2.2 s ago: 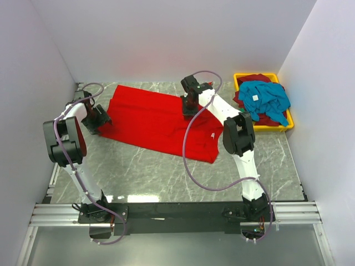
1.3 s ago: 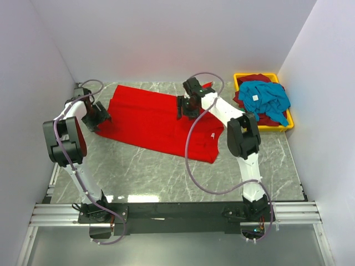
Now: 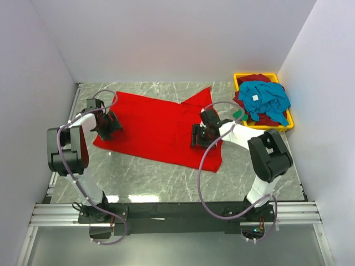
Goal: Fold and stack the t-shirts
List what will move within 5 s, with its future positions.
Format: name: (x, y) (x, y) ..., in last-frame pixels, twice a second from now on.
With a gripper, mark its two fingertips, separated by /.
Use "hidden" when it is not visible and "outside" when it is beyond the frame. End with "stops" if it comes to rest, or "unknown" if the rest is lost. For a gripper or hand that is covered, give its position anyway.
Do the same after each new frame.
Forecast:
red t-shirt: (163, 130) (163, 136) (162, 142) (162, 148) stops
robot's left gripper: (113, 138)/(123, 131) (112, 154)/(122, 147) (109, 144)/(120, 135) (109, 117)/(119, 109) (110, 111)/(119, 104) (109, 113)/(119, 105) (109, 112)/(118, 105) (108, 110)/(116, 104) (112, 106)/(118, 102) stops
robot's right gripper: (191, 147)/(201, 148) (190, 162)/(200, 163) (195, 162)/(207, 163) (203, 119)/(213, 122) (199, 115)/(206, 117) (199, 117)/(206, 119) (202, 119)/(202, 119) (202, 116)/(202, 116) (198, 115)/(198, 115) stops

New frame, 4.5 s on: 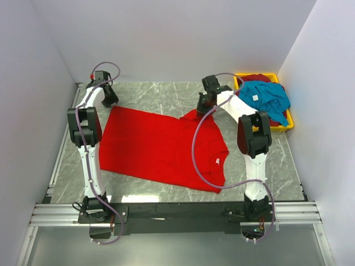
robot's left gripper: (111, 106)/(116, 103) (112, 106)/(116, 104) (115, 105)/(115, 105) (117, 107)/(117, 107) (115, 107)/(115, 107) (114, 113)/(114, 113) (111, 115)/(116, 112) (109, 107)/(117, 103) (111, 109)/(117, 105) (115, 107)/(115, 107) (116, 110)/(116, 110)
robot's right gripper: (197, 116)/(197, 116) (197, 116)/(197, 116) (198, 119)/(198, 119) (198, 117)/(198, 117) (198, 125)/(198, 125) (196, 130)/(196, 130) (197, 133)/(197, 133) stops

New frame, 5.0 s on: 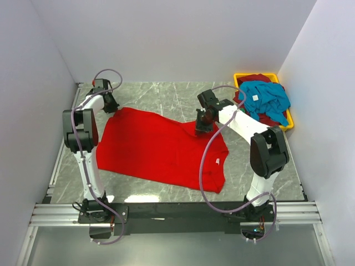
red t-shirt: (161, 150) (161, 153) (160, 156) (160, 157) (159, 159) (159, 159) (159, 159) (159, 159) (158, 157) (157, 155) (157, 152)
robot's left gripper: (116, 110)/(116, 110) (111, 114)/(111, 114) (104, 120)/(104, 120) (101, 124)/(101, 124) (96, 132)/(100, 130) (96, 130)/(106, 124) (112, 132)/(122, 126) (111, 130)/(120, 123) (108, 129)/(117, 122) (106, 129)/(115, 122) (104, 129)/(113, 122)
robot's right gripper: (196, 134)/(196, 134) (196, 143)/(196, 143) (196, 155)/(196, 155) (193, 165)/(193, 165) (193, 175)/(193, 175) (191, 171)/(201, 170) (209, 153)/(217, 156) (213, 148)/(219, 151) (211, 144)/(217, 146) (213, 141)/(213, 141) (216, 138)/(216, 138)

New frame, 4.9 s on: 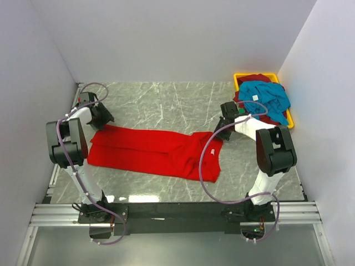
robot's right gripper: (215, 139)/(215, 139) (215, 135)/(215, 135) (196, 139)/(202, 141) (197, 147)/(203, 149) (197, 150)/(203, 151) (199, 150)/(201, 150) (199, 149)/(202, 150) (200, 150)/(200, 150) (202, 153)/(202, 153) (204, 157)/(204, 157) (204, 165)/(204, 165)

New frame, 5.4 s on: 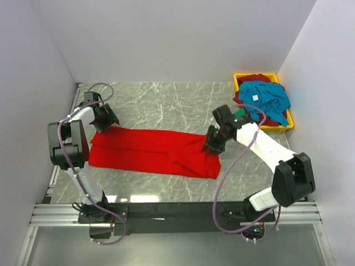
red t-shirt: (156, 152) (156, 152) (156, 152) (156, 151) (155, 150) (154, 149) (154, 148) (154, 147) (154, 147) (154, 147) (153, 136)
robot's left gripper: (109, 130)/(119, 123) (108, 130)/(118, 123) (108, 130)/(118, 123) (108, 129)/(117, 122) (106, 129)/(116, 122) (104, 129)/(113, 122) (104, 129)/(113, 122) (105, 128)/(118, 119) (113, 121)/(127, 114) (122, 137)/(135, 130) (123, 125)/(136, 118)
robot's right gripper: (202, 151)/(208, 154) (206, 128)/(213, 130) (207, 132)/(213, 133) (204, 135)/(209, 136) (207, 138)/(207, 138) (213, 130)/(213, 130) (212, 130)/(212, 130) (210, 126)/(218, 130) (200, 128)/(209, 130) (191, 141)/(199, 143) (192, 130)/(200, 132)

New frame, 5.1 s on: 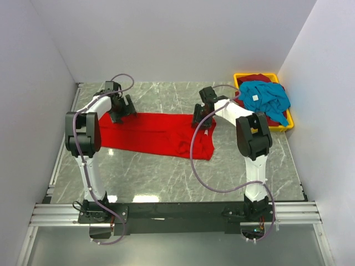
robot's left gripper: (123, 122)/(136, 116) (145, 123)/(159, 121) (171, 146)/(182, 148) (175, 152)/(184, 153) (181, 148)/(182, 148) (178, 149)/(178, 149) (170, 152)/(170, 152) (168, 152)/(168, 152) stops
robot's right gripper: (192, 127)/(200, 129) (193, 126)/(201, 128) (205, 137)/(213, 139) (207, 138)/(215, 140) (209, 140)/(218, 142) (210, 141)/(218, 143) (206, 148)/(213, 150) (198, 149)/(205, 150) (196, 150)/(202, 151) (197, 151)/(198, 151) (197, 151)/(197, 151)

